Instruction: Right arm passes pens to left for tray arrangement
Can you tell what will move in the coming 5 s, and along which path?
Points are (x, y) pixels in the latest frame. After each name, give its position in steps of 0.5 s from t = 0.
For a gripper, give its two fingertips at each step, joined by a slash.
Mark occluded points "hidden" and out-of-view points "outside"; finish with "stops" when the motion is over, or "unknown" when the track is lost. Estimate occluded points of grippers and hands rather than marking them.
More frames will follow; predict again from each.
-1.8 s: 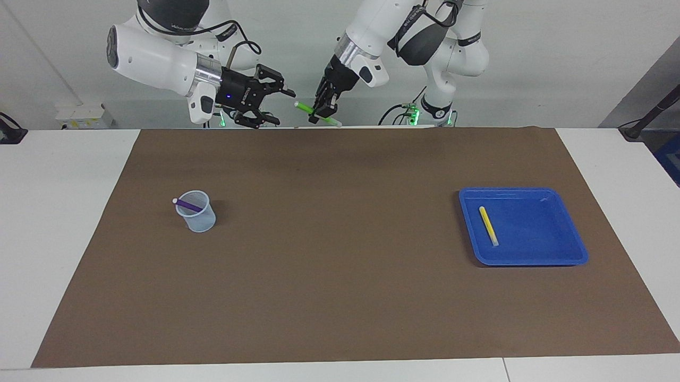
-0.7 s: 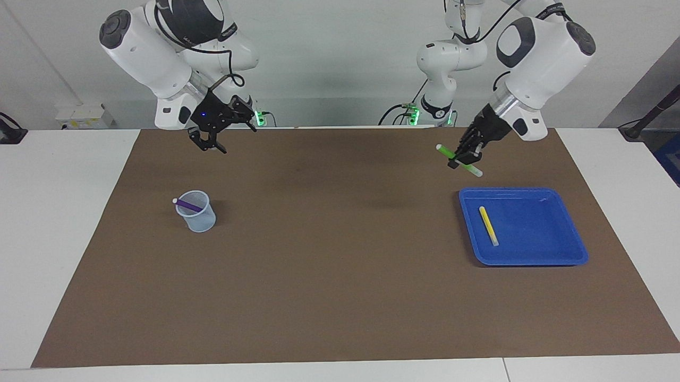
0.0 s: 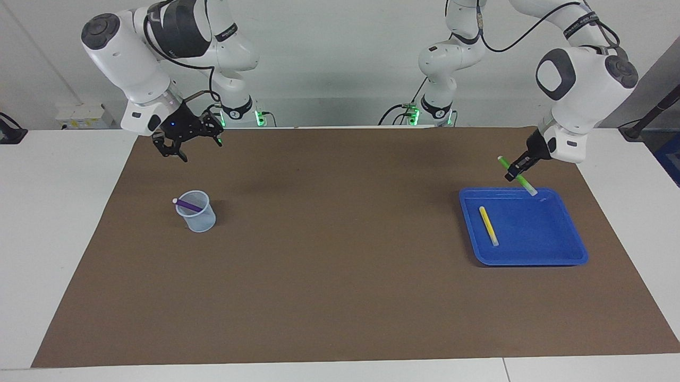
green pen: (517, 175) (530, 203) (527, 225) (524, 228) (520, 229) stops
robot's left gripper: (510, 179)/(513, 177) (524, 205)/(529, 204) (520, 227)/(525, 226) (518, 229)/(523, 229) (511, 228)/(525, 226) (513, 223)/(528, 221) (507, 211)/(523, 205) (476, 191)/(491, 178) (440, 165)/(455, 147) (424, 152)/(437, 132) (418, 152)/(429, 130)
robot's right gripper: (187, 159)/(219, 145) (173, 167)/(206, 156) (163, 174)/(197, 167) (165, 183)/(198, 178) (161, 190)/(194, 187) (161, 198)/(193, 194) (162, 203)/(192, 200) (166, 203)/(191, 201) (171, 204)/(188, 202) (175, 204)/(185, 202) (175, 203)/(183, 202)

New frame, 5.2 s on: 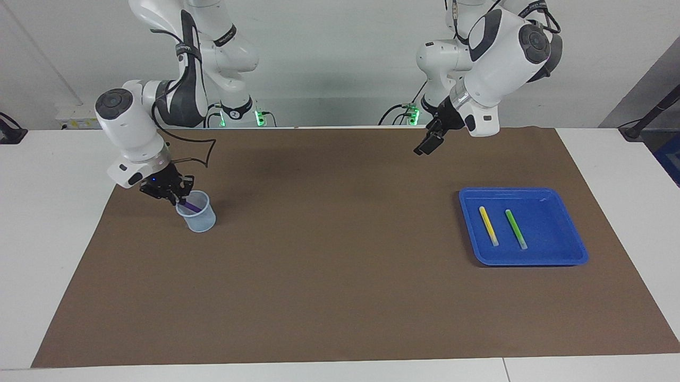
purple pen: (192, 207) (193, 204) (193, 196) (195, 182) (201, 164) (224, 153) (249, 145) (271, 133) (293, 121) (308, 112) (312, 110)
robot's left gripper: (418, 152)/(429, 130) (418, 152)/(429, 130) (419, 152)/(428, 129) (419, 152)/(428, 129) (420, 152)/(428, 129) (420, 153)/(428, 130) (420, 154)/(427, 130) (422, 159)/(425, 134) (400, 157)/(400, 131) (351, 141)/(350, 116) (334, 130)/(328, 104)
robot's right gripper: (176, 203)/(183, 202) (178, 199)/(185, 198) (179, 189)/(186, 189) (182, 173)/(189, 172) (187, 153)/(194, 152) (209, 142)/(216, 141) (233, 134)/(238, 132) (251, 125)/(256, 122) (272, 114)/(277, 110) (291, 106)/(295, 102) (292, 105)/(296, 101)

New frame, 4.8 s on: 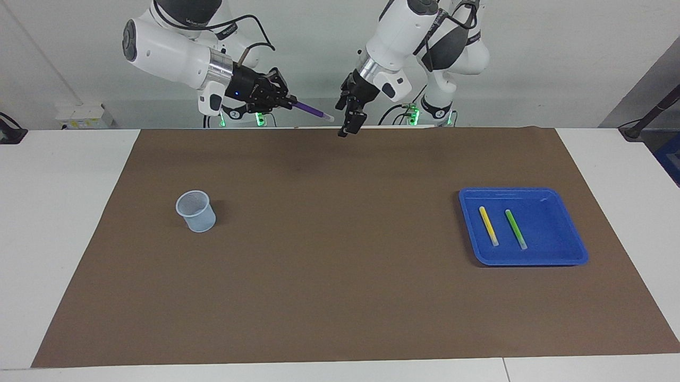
purple pen: (311, 110) (314, 109) (316, 107) (316, 106) (316, 106) (316, 105) (334, 113) (391, 134) (456, 149) (506, 154) (538, 172)
robot's left gripper: (341, 135)/(338, 109) (329, 124)/(321, 99) (318, 117)/(312, 95) (316, 115)/(311, 100) (314, 111)/(313, 107) (314, 111)/(313, 107) (327, 117)/(326, 112) (387, 143)/(386, 138) (457, 156)/(457, 151) (505, 158)/(506, 155) (536, 175)/(540, 172)
robot's right gripper: (292, 106)/(296, 101) (295, 103)/(299, 99) (296, 103)/(300, 98) (296, 103)/(300, 98) (297, 103)/(301, 98) (296, 104)/(301, 98) (284, 110)/(304, 88) (263, 118)/(286, 97) (230, 122)/(258, 105) (204, 127)/(237, 114) (173, 131)/(210, 125)

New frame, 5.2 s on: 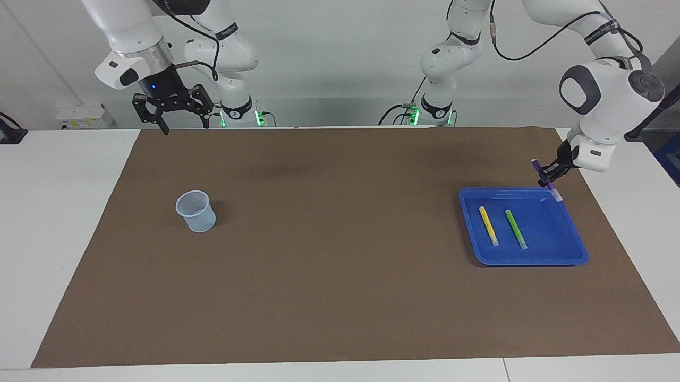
purple pen: (546, 180) (552, 208) (549, 228) (554, 228) (553, 230) (559, 229) stops
robot's left gripper: (544, 185)/(548, 183) (548, 213)/(553, 212) (546, 232)/(551, 232) (550, 232)/(555, 231) (545, 232)/(561, 231) (542, 227)/(569, 223) (548, 192)/(577, 188) (547, 151)/(578, 146) (535, 144)/(566, 139) (527, 149)/(559, 144) (533, 154)/(564, 149)
robot's right gripper: (169, 132)/(206, 126) (144, 136)/(183, 132) (141, 144)/(180, 140) (138, 141)/(177, 138) (139, 138)/(178, 136) stops

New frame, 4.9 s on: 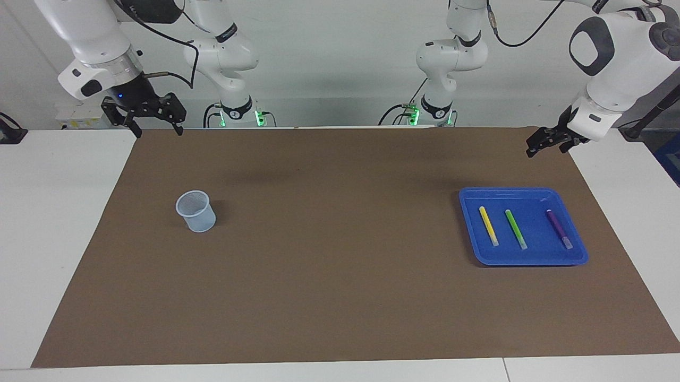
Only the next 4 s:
robot's left gripper: (531, 154)/(562, 150) (534, 153)/(565, 149) (533, 153)/(564, 149) (536, 152)/(567, 148) (530, 147)/(562, 144) (514, 147)/(546, 145) stops

